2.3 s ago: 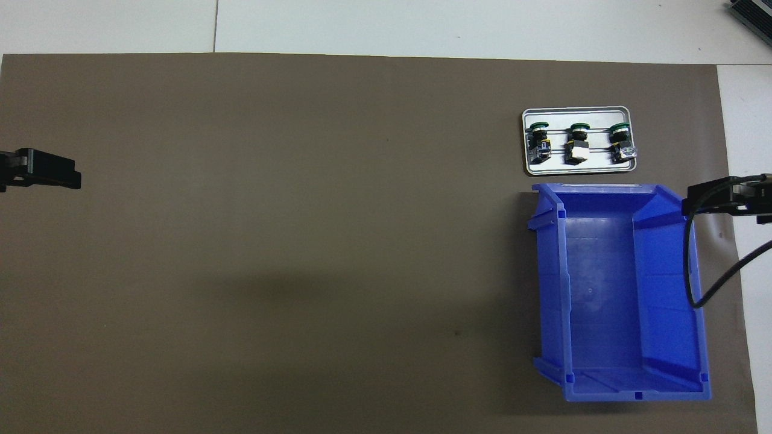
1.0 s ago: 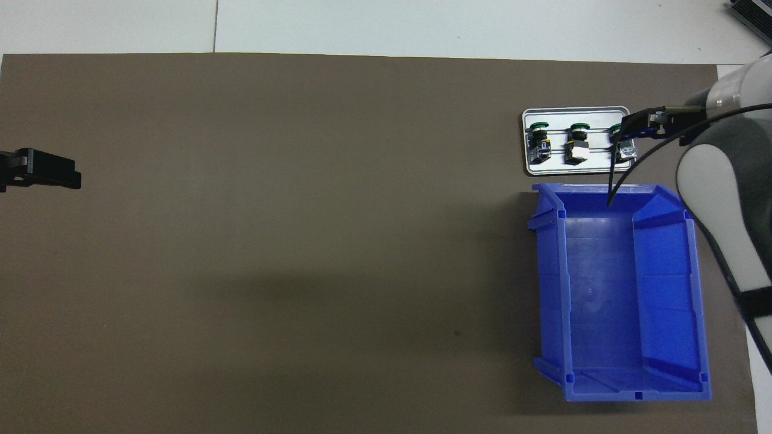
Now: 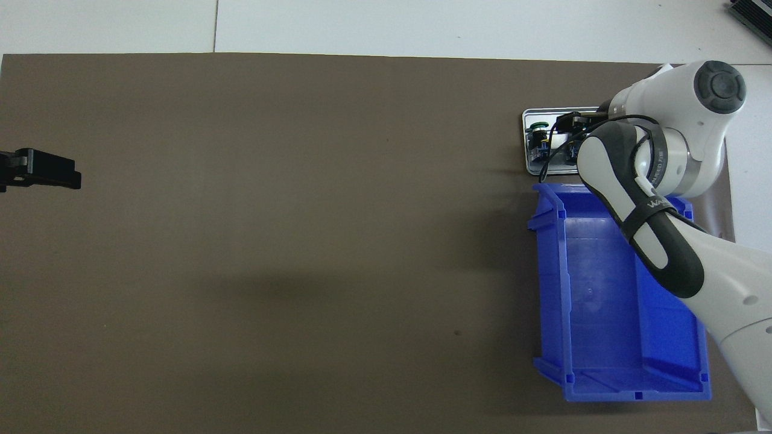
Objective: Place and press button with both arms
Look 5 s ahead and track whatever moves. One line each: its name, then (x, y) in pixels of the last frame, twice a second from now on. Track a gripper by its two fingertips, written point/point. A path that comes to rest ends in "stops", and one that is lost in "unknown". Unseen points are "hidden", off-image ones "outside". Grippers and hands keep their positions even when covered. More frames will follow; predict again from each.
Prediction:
green push button: hidden hidden (579, 143) (543, 131) (506, 118) hidden hidden hidden (312, 222) hidden (312, 222)
robot's left gripper: (77, 181)/(6, 185) (77, 181)/(6, 185) (77, 181)/(6, 185) (77, 181)/(6, 185) (77, 181)/(6, 185) (77, 181)/(6, 185) (77, 181)/(6, 185) (79, 185)/(9, 188) (89, 189)/(19, 190) (111, 203)/(43, 197) (148, 217)/(96, 186)
robot's right gripper: (601, 134)/(560, 132) (597, 143)/(561, 141) (587, 145)/(570, 144) (602, 118)/(584, 115) (541, 117)/(525, 103) (418, 163)/(409, 142) (344, 208)/(340, 189) (315, 222)/(312, 203) (314, 229)/(310, 210) (312, 239)/(299, 198) (412, 164)/(387, 118)

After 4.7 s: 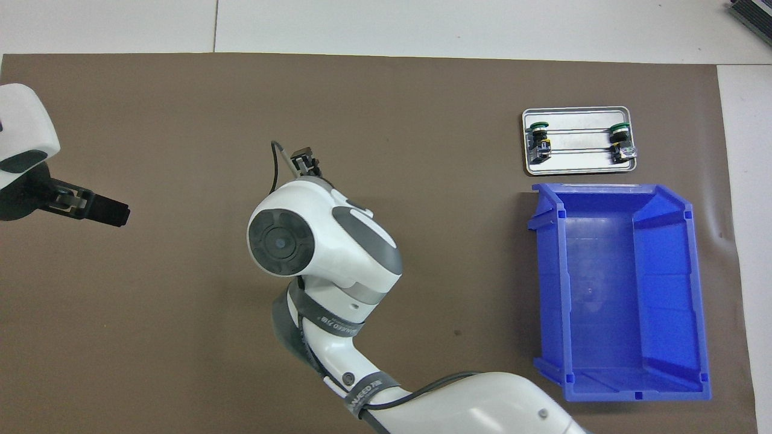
robot's left gripper: (124, 216)/(61, 200) (190, 224)/(145, 184) (254, 231)/(232, 185) (302, 226)/(288, 186) (310, 223)/(301, 185) (325, 232)/(317, 194) (324, 241)/(317, 201) (325, 242)/(319, 202) (328, 247)/(322, 208) (330, 247)/(324, 210) (331, 237)/(328, 216)
robot's right gripper: (334, 210)/(317, 166) (489, 145)/(453, 103) (656, 130)/(604, 97) (760, 181)/(689, 158) (758, 202)/(685, 189) (770, 209)/(696, 198) (771, 208)/(696, 198) (771, 208)/(697, 198) outside/(699, 194) stops

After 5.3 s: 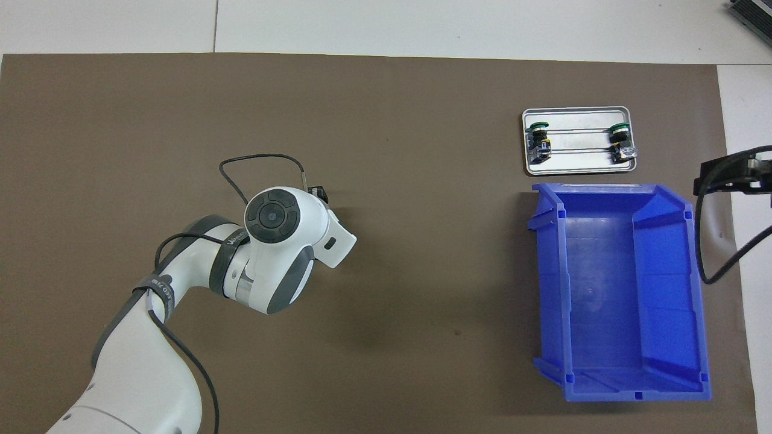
green push button: hidden hidden (312, 195) (316, 187) (315, 195) (315, 204) (321, 214) (330, 223) (317, 224) stops
robot's left gripper: (330, 234)/(328, 216) (319, 226)/(317, 207) (329, 209)/(325, 191) (323, 187)/(318, 169) (324, 190)/(320, 170) (324, 212)/(321, 193) (332, 221)/(327, 202) (341, 230)/(337, 212) (328, 232)/(324, 214) stops

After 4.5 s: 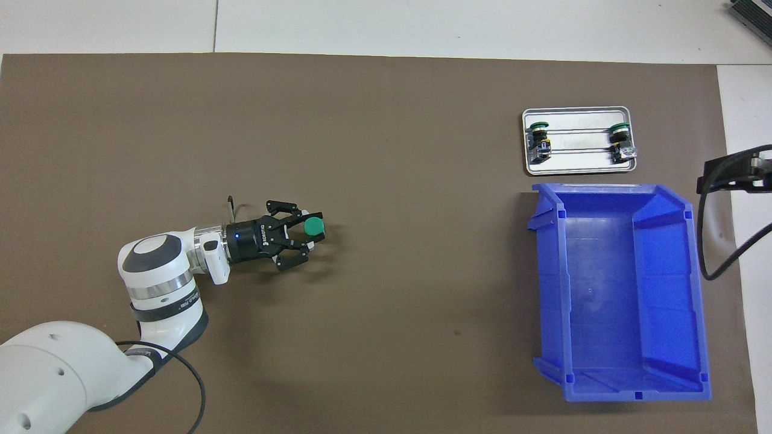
robot's left gripper: (325, 235)/(322, 217) (325, 235)/(322, 217) (324, 240)/(319, 215) (323, 246)/(316, 211) (322, 249)/(313, 210) (322, 249)/(314, 210) (321, 247)/(314, 206) (298, 247)/(292, 206) (224, 226)/(224, 183) (148, 217)/(135, 177) (202, 232)/(158, 214)

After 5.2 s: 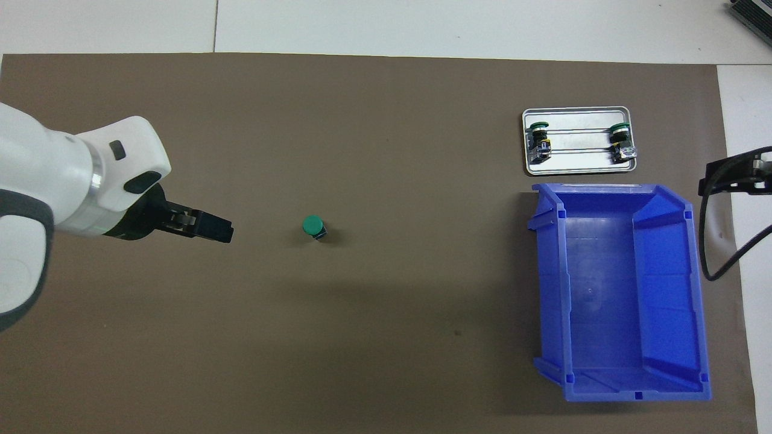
robot's left gripper: (228, 235)/(176, 223) (269, 233)/(243, 234) (291, 221)/(289, 221) (309, 212)/(308, 212) (314, 217)/(312, 217) (313, 219)/(311, 219) (312, 219)/(309, 219) (312, 218)/(308, 218) (312, 218)/(308, 218) (312, 223)/(305, 222) (287, 216)/(261, 215)

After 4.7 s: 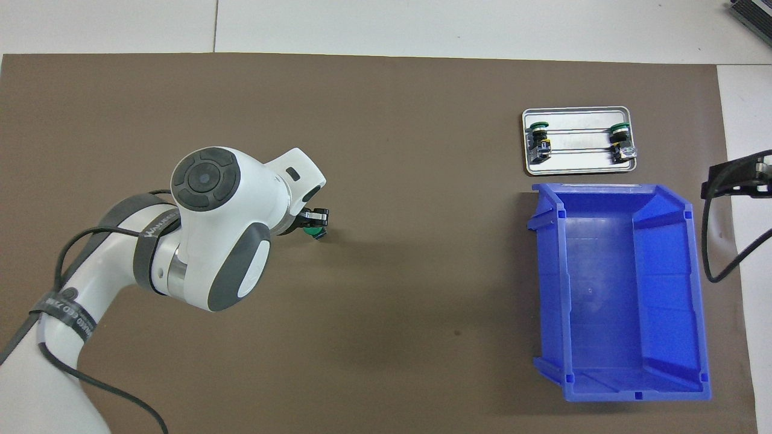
green push button: (315, 227) (315, 227) (315, 227) (315, 227) (315, 227) hidden hidden hidden hidden hidden (528, 164)
robot's left gripper: (309, 223)/(300, 222) (244, 200)/(210, 197) (147, 207)/(106, 202) (110, 221)/(53, 214) (97, 220)/(33, 213) (88, 215)/(21, 210) (92, 214)/(27, 209) (94, 218)/(29, 213) (98, 220)/(33, 216) (100, 221)/(36, 211) (103, 220)/(39, 212)
robot's right gripper: outside/(707, 192) outside/(705, 192) (719, 189)/(649, 185) (512, 207)/(456, 195) (368, 239)/(321, 227) (333, 220)/(288, 212) (338, 226)/(296, 220) (328, 226)/(312, 223) (333, 219)/(317, 216) (426, 163)/(407, 159) (561, 155)/(541, 153)

